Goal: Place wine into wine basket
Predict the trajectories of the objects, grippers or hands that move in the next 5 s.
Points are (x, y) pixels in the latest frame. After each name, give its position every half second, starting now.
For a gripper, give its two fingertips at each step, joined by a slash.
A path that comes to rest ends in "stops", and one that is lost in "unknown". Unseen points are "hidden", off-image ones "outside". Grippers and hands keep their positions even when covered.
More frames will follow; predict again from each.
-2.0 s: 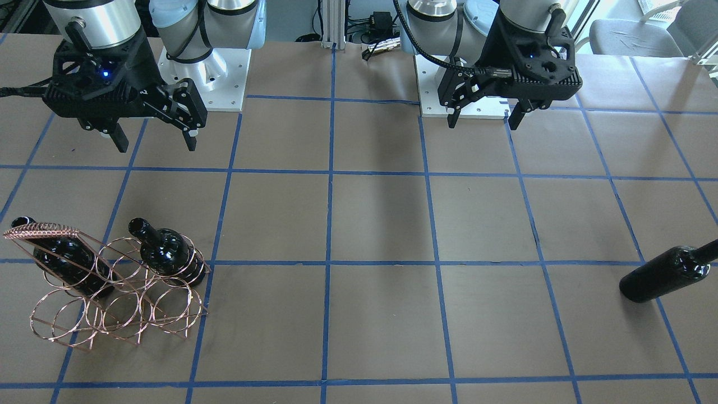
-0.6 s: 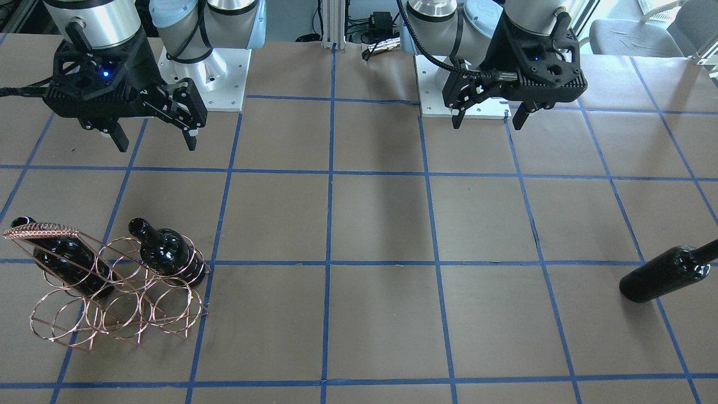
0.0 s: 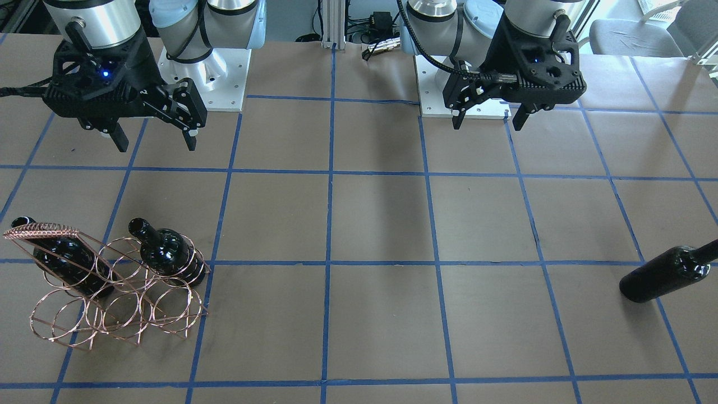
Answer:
robot's left gripper: (515, 127)/(460, 126) (588, 145)/(532, 143) (695, 177)/(640, 174) outside/(704, 202) outside/(712, 231) outside/(703, 244) outside/(700, 250) outside/(699, 252) outside/(698, 249) outside/(698, 248) (717, 247)/(701, 246)

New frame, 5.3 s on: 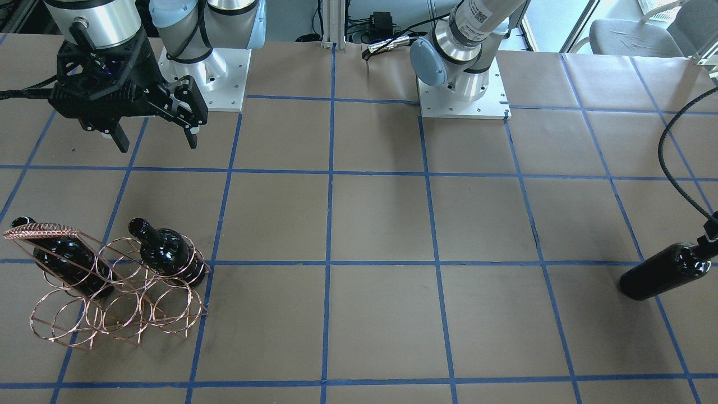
dark wine bottle: (669, 269) (605, 261) (541, 246) (476, 217) (445, 198) (434, 183) (422, 169) stops
robot's left gripper: (716, 241)/(700, 240) (674, 235)/(656, 235) (570, 212)/(552, 213) (486, 174)/(469, 175) (439, 142)/(423, 143) (435, 140)/(419, 141) (437, 140)/(422, 142) (437, 139)/(422, 141) (436, 140)/(421, 142) (454, 134)/(414, 138) (504, 119)/(455, 125)
robot's right gripper: (194, 147)/(131, 151) (194, 147)/(131, 151) (194, 147)/(131, 151) (194, 147)/(131, 151) (195, 147)/(132, 151) (195, 147)/(132, 151) (195, 147)/(132, 150) (194, 147)/(131, 151) (192, 148)/(129, 151) (193, 146)/(129, 149) (211, 130)/(149, 130)

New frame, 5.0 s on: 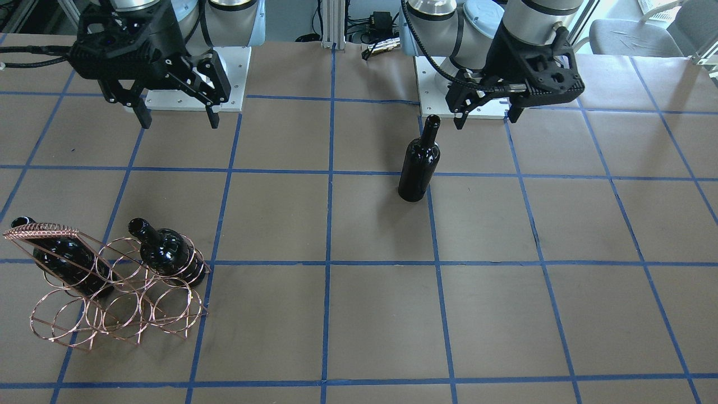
dark wine bottle: (421, 166) (421, 166) (421, 166) (421, 166) (421, 166) (421, 166) (421, 166) (421, 166) (421, 166) (421, 166) (382, 161)
robot's left gripper: (511, 121)/(462, 127) (596, 134)/(548, 142) (626, 123)/(581, 133) (637, 116)/(590, 126) stops
robot's right gripper: (218, 127)/(156, 127) (320, 97)/(264, 95) (410, 93)/(359, 90) (451, 102)/(404, 100) (455, 118)/(410, 115) (450, 126)/(406, 123) (449, 136)/(408, 132) (445, 136)/(408, 133) (442, 137)/(412, 134) (437, 138)/(417, 136) (434, 137)/(419, 136)

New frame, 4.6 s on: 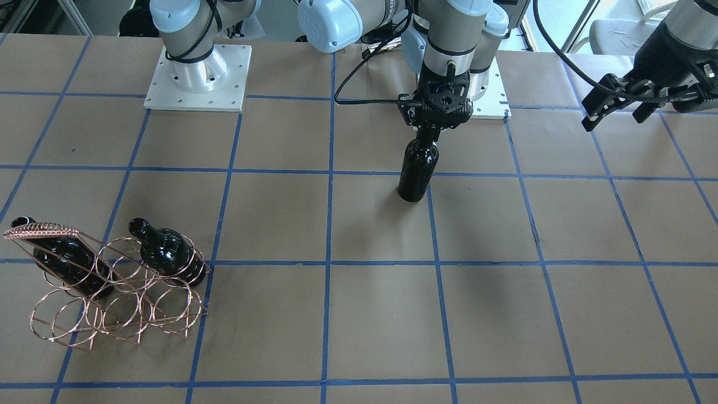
dark wine bottle: (421, 166) (370, 160) (319, 153) (263, 146) (187, 137) (131, 155) (95, 199) (82, 228) (88, 238) stops
robot's left gripper: (634, 120)/(587, 128) (633, 120)/(587, 128) (633, 120)/(586, 128) (612, 123)/(566, 130) (565, 118)/(518, 125) (535, 112)/(488, 118) (529, 111)/(482, 119) stops
robot's right gripper: (435, 138)/(419, 136) (433, 136)/(418, 135) (376, 119)/(359, 117) (253, 110)/(233, 108) (153, 96)/(131, 96) (81, 114)/(57, 115) (66, 162)/(41, 164) (60, 196)/(35, 199) (71, 204)/(46, 208) (74, 206)/(49, 210) (76, 206)/(52, 210)

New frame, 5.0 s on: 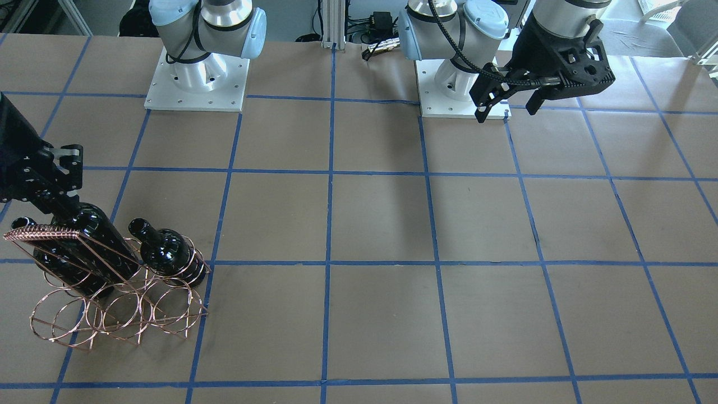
dark wine bottle: (93, 239) (92, 239) (91, 239) (97, 243) (105, 249) (113, 254) (117, 255) stops
robot's left gripper: (527, 112)/(480, 119) (526, 113)/(480, 120) (527, 113)/(480, 120) (527, 112)/(480, 119) (527, 113)/(480, 120) (527, 112)/(480, 119) (527, 112)/(480, 119) (527, 112)/(480, 118) (527, 112)/(480, 118) (516, 115)/(466, 120) (512, 116)/(462, 120)
robot's right gripper: (76, 206)/(52, 211) (67, 202)/(43, 207) (69, 205)/(45, 210) (75, 207)/(51, 212) (86, 216)/(64, 221) (95, 229)/(74, 235) (104, 234)/(83, 240) (109, 234)/(86, 241) (111, 216)/(47, 232) (159, 156)/(93, 162) (223, 134)/(162, 132)

